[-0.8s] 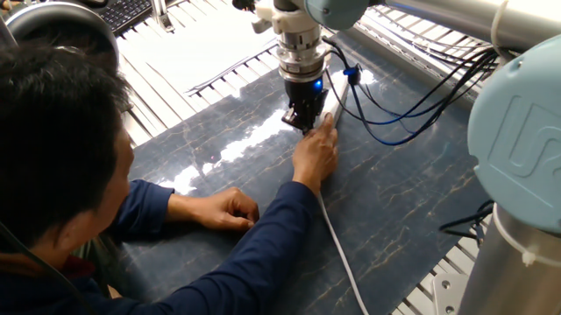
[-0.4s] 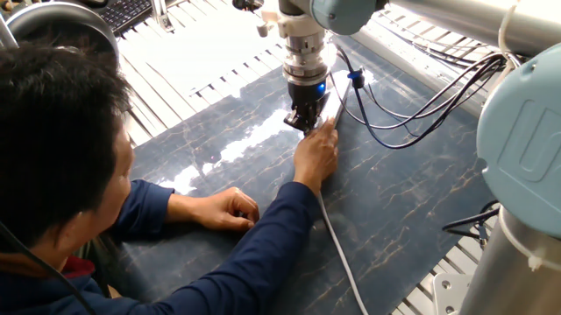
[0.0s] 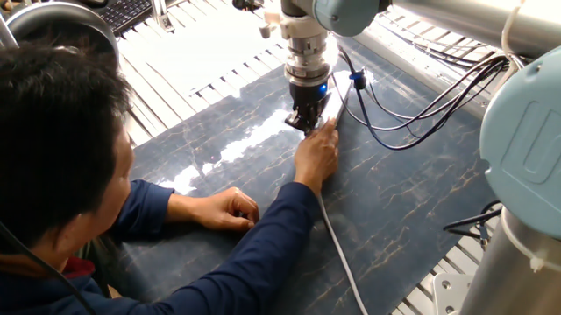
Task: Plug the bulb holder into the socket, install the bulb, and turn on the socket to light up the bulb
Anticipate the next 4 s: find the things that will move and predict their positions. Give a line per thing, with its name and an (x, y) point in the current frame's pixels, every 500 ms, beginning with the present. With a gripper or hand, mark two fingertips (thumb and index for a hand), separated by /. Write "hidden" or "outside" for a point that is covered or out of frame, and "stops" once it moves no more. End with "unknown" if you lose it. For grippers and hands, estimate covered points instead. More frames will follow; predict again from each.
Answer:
white power strip: (330, 109) (333, 111) (335, 112) (337, 113) (337, 114) (337, 114) (337, 114) (336, 115) (328, 123)
light bulb: (324, 53) (330, 52) (336, 51) (342, 51) (341, 52) (335, 53) (332, 53) (330, 55) (324, 65)
white bulb holder: hidden (330, 74) (333, 74) (338, 75) (337, 76) (333, 77) (330, 77) (329, 79) (323, 88)
human hand on the right: (311, 133)/(332, 118) (313, 134)/(334, 120) (314, 135)/(337, 121) (317, 134)/(340, 123) (317, 133)/(340, 123) (316, 132)/(340, 121) (318, 126)/(339, 120) (313, 132)/(337, 122) (302, 147)/(328, 136)
gripper: (319, 140)/(319, 139) (321, 140)/(321, 140) (323, 140)/(323, 140) (326, 142)/(326, 142) (322, 135)/(322, 135) (310, 117)/(310, 117) (307, 94)/(307, 94) (291, 75)/(291, 75) (270, 68)/(270, 67)

